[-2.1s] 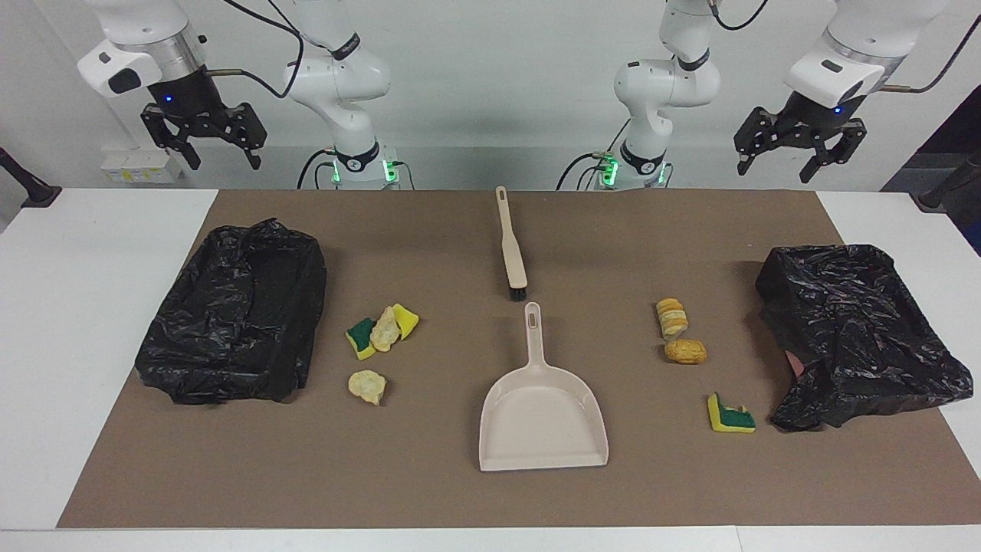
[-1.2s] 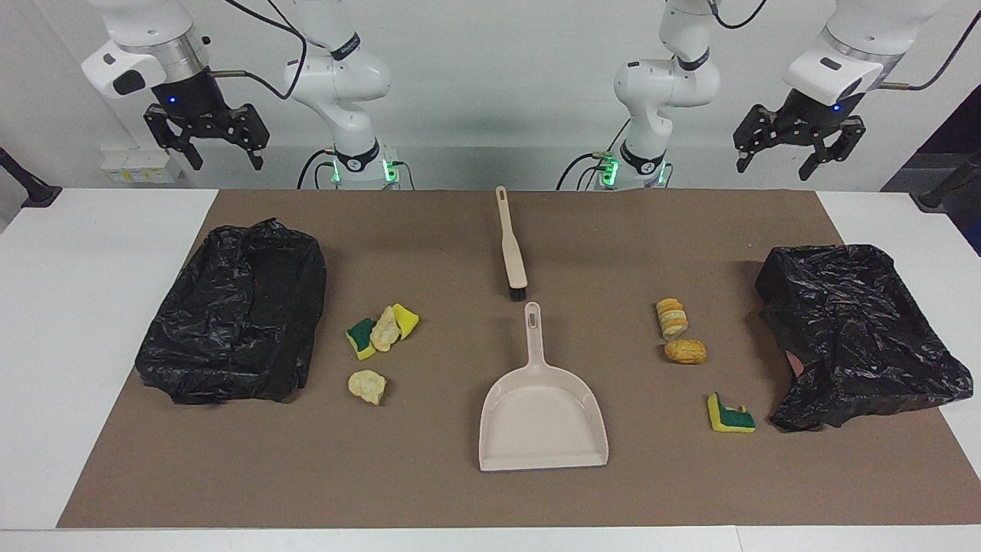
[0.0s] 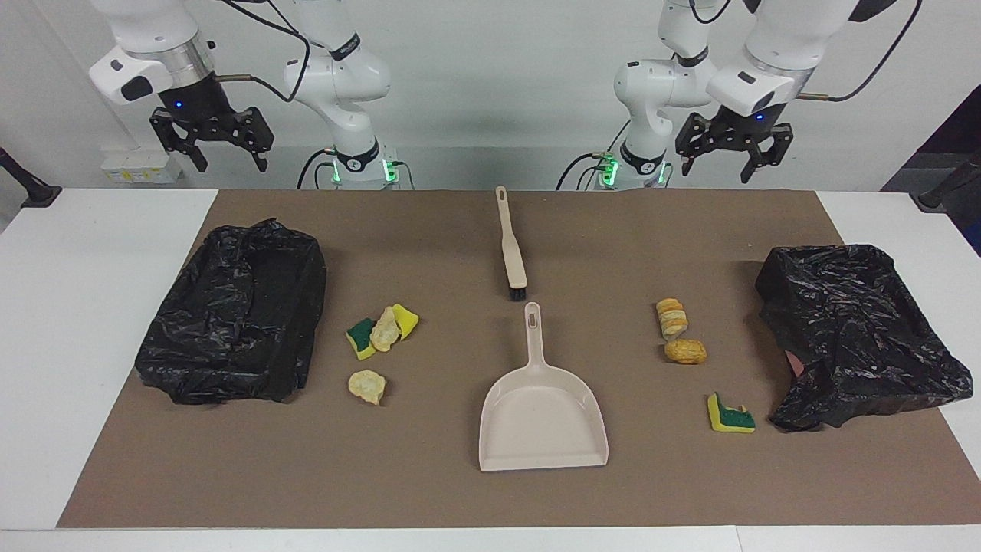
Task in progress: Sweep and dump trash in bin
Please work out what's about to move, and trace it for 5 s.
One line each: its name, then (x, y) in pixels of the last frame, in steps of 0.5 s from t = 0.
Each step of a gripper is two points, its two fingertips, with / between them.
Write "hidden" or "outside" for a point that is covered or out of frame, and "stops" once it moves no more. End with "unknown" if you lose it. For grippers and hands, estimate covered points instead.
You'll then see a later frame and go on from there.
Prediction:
beige hand brush: (512, 251) (512, 251) (512, 251) (512, 251) (512, 251) (509, 251) (537, 260) (604, 282) (687, 324) (749, 370) (791, 415)
robot's left gripper: (688, 172)/(742, 178) (587, 185)/(635, 188) (524, 196)/(565, 198) (492, 214)/(526, 217) (490, 218)/(520, 219) (498, 220)/(512, 220) (519, 219)/(529, 220) (601, 238)/(613, 240) (701, 282)/(714, 287) (779, 338)/(792, 347) (824, 381)/(838, 390)
robot's right gripper: (205, 168)/(261, 168) (210, 168)/(265, 167) (224, 177)/(277, 176) (229, 178)/(280, 176) (230, 177)/(281, 175) (230, 177)/(281, 175) (233, 177)/(284, 175) (295, 196)/(347, 195) (418, 269)/(467, 272) (483, 318)/(529, 322) (498, 343)/(543, 345)

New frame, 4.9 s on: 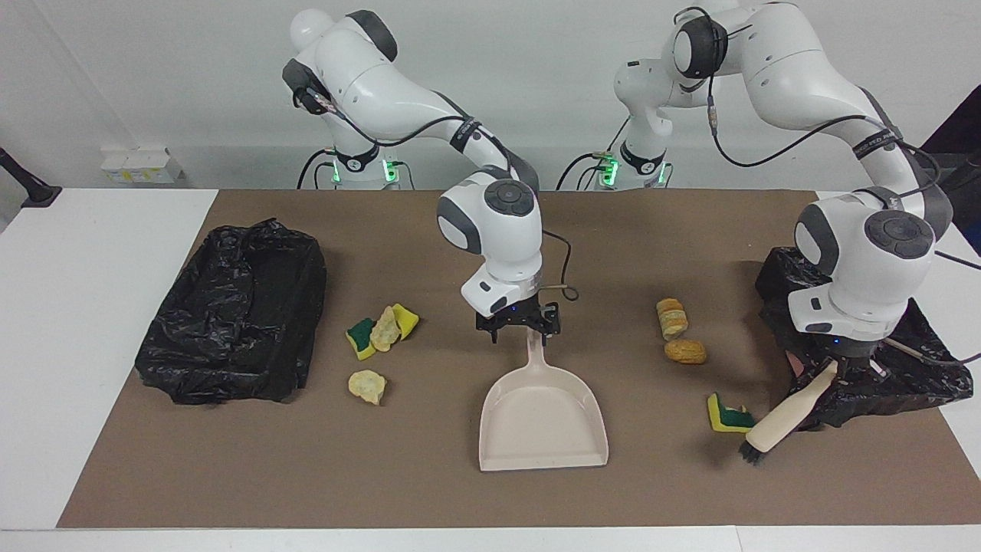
beige hand brush: (792, 409) (782, 438) (777, 424) (747, 391) (702, 357) (680, 337) (718, 339) (679, 339) (599, 300) (601, 279) (671, 284)
beige dustpan: (541, 408) (541, 408) (531, 411) (520, 357) (533, 312) (538, 304) (539, 299) stops
yellow and green sponge: (730, 416) (730, 416) (730, 416) (701, 401) (664, 372) (636, 358) (636, 359) (636, 359) (556, 329) (531, 308) (532, 308)
brown bread roll: (685, 351) (685, 351) (685, 351) (685, 351) (676, 344) (653, 332) (653, 333) (647, 331) (571, 297) (544, 286) (543, 284)
robot's left gripper: (822, 375)/(836, 384) (817, 402)/(830, 412) (811, 387)/(824, 397) (782, 352)/(794, 362) (729, 316)/(740, 323) (700, 295)/(712, 302) (722, 291)/(735, 294) (679, 296)/(691, 298) (603, 260)/(614, 264) (604, 228)/(615, 232) (662, 240)/(673, 239)
robot's right gripper: (496, 341)/(541, 344) (510, 343)/(548, 343) (518, 346)/(534, 346) (495, 293)/(511, 292) (484, 271)/(493, 263) (485, 275)/(491, 265) stops

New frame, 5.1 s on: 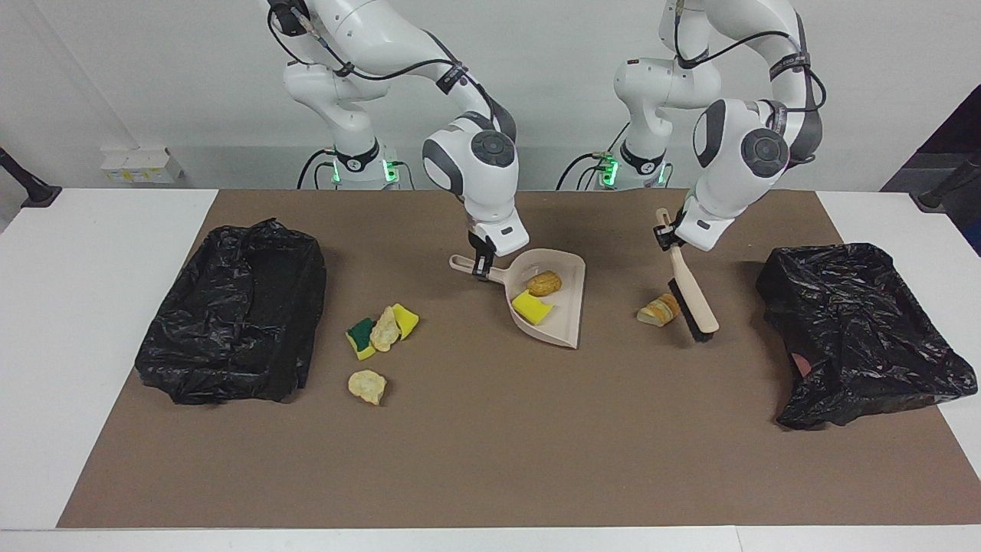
beige hand brush: (688, 285) (687, 293) (642, 291) (642, 293) (626, 291) (607, 287) (567, 264) (558, 252) (588, 252) (573, 232) (541, 217)
beige dustpan: (538, 293) (538, 293) (537, 294) (525, 288) (529, 284) (524, 275) (517, 274) (511, 274) (486, 275) (395, 268) (270, 254)
yellow and green sponge: (532, 308) (532, 308) (524, 308) (514, 302) (518, 296) (509, 284) (500, 280) (492, 278) (466, 279) (371, 273) (247, 262)
brown bread roll: (543, 284) (543, 284) (540, 285) (529, 279) (533, 275) (528, 266) (518, 257) (511, 253) (487, 255) (402, 246) (282, 232)
striped bread piece: (659, 310) (659, 310) (620, 314) (618, 314) (605, 317) (584, 316) (543, 295) (518, 282) (498, 286) (409, 280) (288, 264)
robot's left gripper: (665, 249)/(676, 247) (661, 260)/(671, 257) (624, 255)/(635, 254) (626, 257)/(637, 257) (615, 256)/(627, 256) (600, 252)/(611, 253) (556, 226)/(566, 229) (557, 208)/(567, 212) (580, 216)/(591, 215) (557, 196)/(567, 195) (522, 189)/(532, 188)
robot's right gripper: (483, 281)/(486, 270) (482, 281)/(485, 271) (477, 279)/(481, 268) (468, 269)/(472, 258) (473, 264)/(478, 253) (471, 244)/(478, 235) (462, 237)/(469, 228) (461, 237)/(469, 228) (447, 240)/(456, 231) (334, 226)/(346, 216) (183, 213)/(197, 202)

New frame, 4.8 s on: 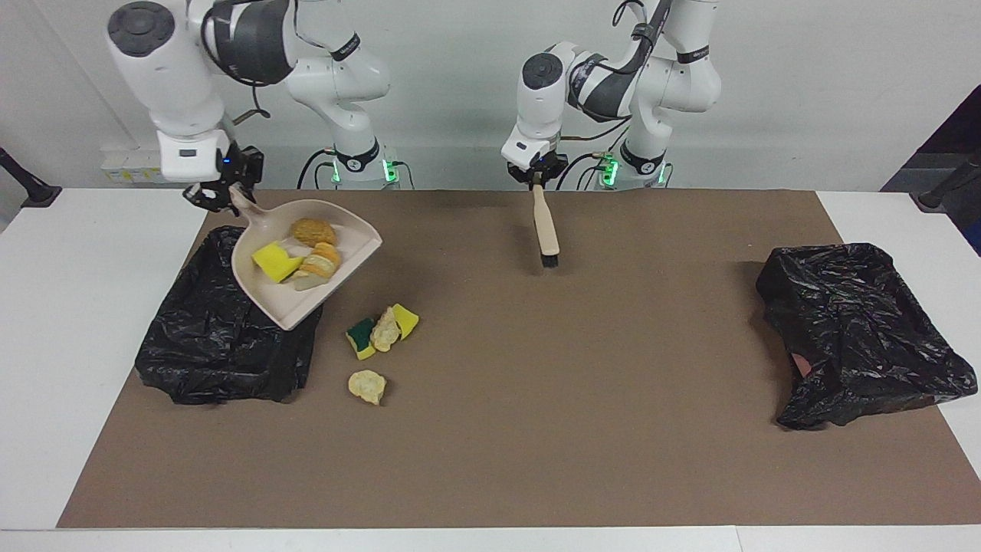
beige dustpan: (300, 256) (207, 251) (196, 252) (190, 254) (182, 245) (191, 228) (211, 199) (298, 210) (380, 249) (482, 310) (553, 346)
yellow and green sponge: (276, 262) (186, 261) (192, 272) (215, 278) (221, 276) (259, 286) (244, 291) stops
brown bread roll: (313, 233) (217, 229) (218, 235) (251, 244) (262, 244) (262, 244) (262, 244) hidden (262, 244) stops
striped bread piece: (317, 265) (227, 261) (232, 266) (278, 267) stops
robot's left gripper: (529, 189)/(539, 188) (522, 188)/(532, 187) (517, 188)/(526, 187) (511, 188)/(533, 188) (534, 220)/(573, 222) (633, 242)/(680, 248) (713, 191)/(771, 198) (739, 188)/(800, 194) stops
robot's right gripper: (233, 213)/(247, 203) (115, 215)/(128, 203) (114, 243)/(118, 228) (109, 246)/(110, 231) (105, 224)/(107, 208) (123, 203)/(126, 189) (129, 153)/(138, 141) (231, 153)/(245, 146) (348, 186)/(364, 184) (466, 248)/(482, 248) (537, 289)/(552, 288)

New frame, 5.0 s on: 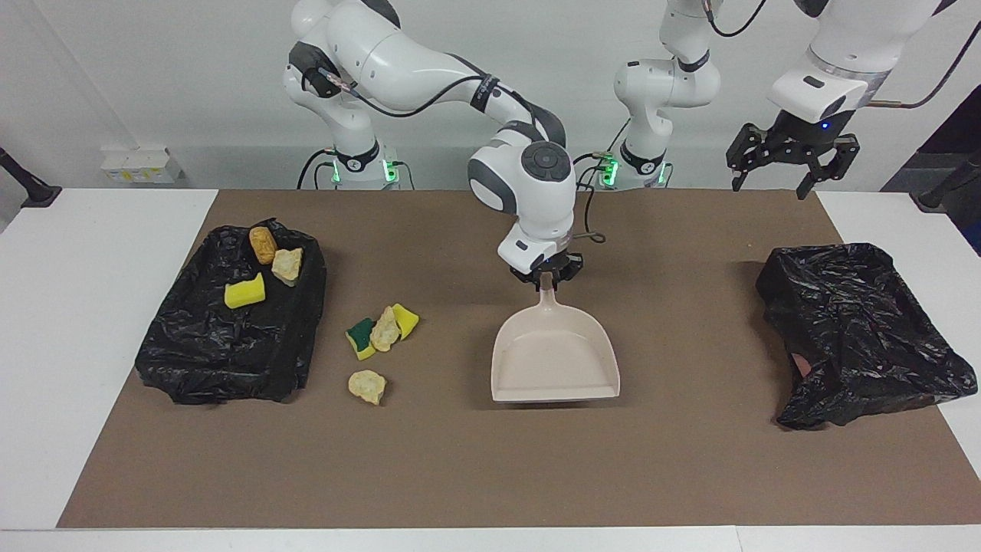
beige hand brush: hidden hidden hidden (529, 216) (529, 216) (529, 216) (529, 216) (530, 216) (500, 219) (420, 249) (347, 291)
beige dustpan: (553, 345) (556, 366) (558, 374) (558, 374) (558, 374) (558, 374) (558, 374) (558, 374) (559, 376) (545, 359) (530, 341)
robot's left gripper: (740, 187)/(801, 194) (742, 187)/(803, 193) (754, 187)/(814, 192) (749, 196)/(808, 202) (657, 249)/(710, 255) (578, 286)/(626, 290) (536, 307)/(580, 308) (531, 316)/(567, 316) (548, 321)/(562, 322) (567, 300)/(581, 305) (574, 295)/(583, 305)
robot's right gripper: (536, 288)/(551, 287) (539, 314)/(553, 313) (522, 284)/(565, 281) (505, 224)/(548, 224) (506, 197)/(543, 191) (504, 191)/(538, 185) (508, 188)/(535, 183) (516, 188)/(525, 187) (492, 187)/(501, 187) (417, 208)/(428, 208) (338, 251)/(350, 252)

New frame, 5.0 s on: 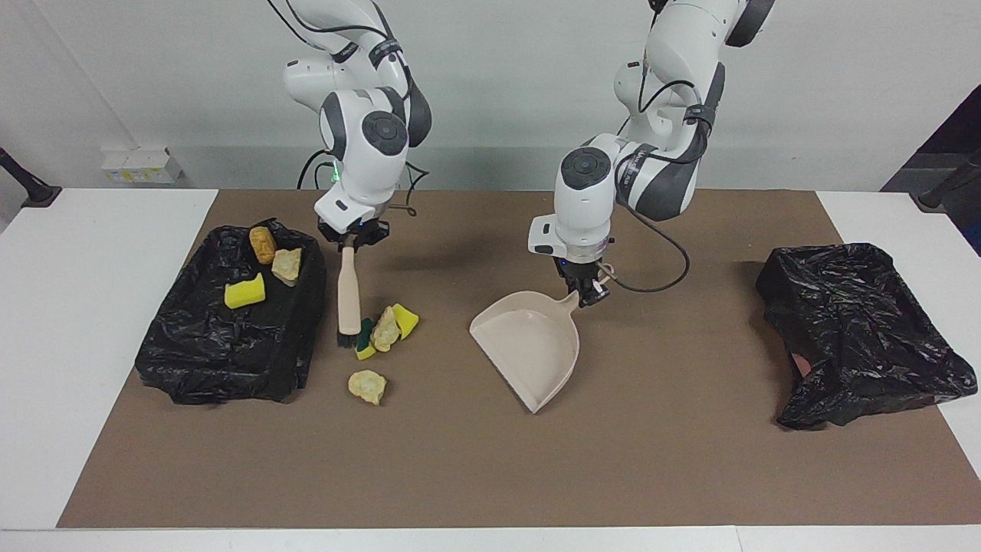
beige hand brush: (348, 290) (340, 311) (390, 306) (458, 289) (413, 297) (343, 353) (380, 353) (474, 306) (466, 290) (444, 264) (493, 240)
beige dustpan: (530, 342) (512, 311) (505, 300) (509, 295) (518, 299) (527, 308) (527, 308) (527, 308) (530, 309) (547, 313) (628, 302)
yellow and green sponge: (360, 337) (365, 337) (408, 330) (483, 312) (495, 314) (505, 324) (506, 325) (513, 319) (521, 333) (541, 344) (625, 336)
pale oblong bread chunk: (385, 330) (389, 329) (429, 320) (505, 304) (518, 308) (528, 317) (529, 317) (534, 317) (545, 319) (566, 325) (648, 314)
small yellow sponge piece: (405, 320) (409, 319) (444, 309) (517, 292) (531, 294) (542, 302) (543, 302) (544, 303) (548, 307) (566, 311) (644, 299)
pale round bread chunk: (366, 386) (366, 386) (366, 386) (366, 386) (366, 386) (368, 386) (395, 376) (492, 323) (515, 321) (540, 325) (618, 314)
robot's left gripper: (574, 296)/(584, 305) (558, 276)/(565, 286) (551, 269)/(557, 279) (555, 265)/(560, 275) (568, 273)/(573, 284) (578, 281)/(584, 291) (578, 281)/(584, 291) (578, 281)/(584, 291) (580, 282)/(586, 292) (600, 289)/(605, 300) (677, 278)/(683, 290)
robot's right gripper: (340, 249)/(352, 250) (329, 272)/(340, 272) (381, 267)/(392, 267) (446, 251)/(456, 249) (399, 258)/(410, 256) (318, 310)/(331, 307) (362, 313)/(374, 312) (459, 265)/(469, 261) (461, 252)/(471, 249) (433, 224)/(444, 223) (489, 199)/(500, 199)

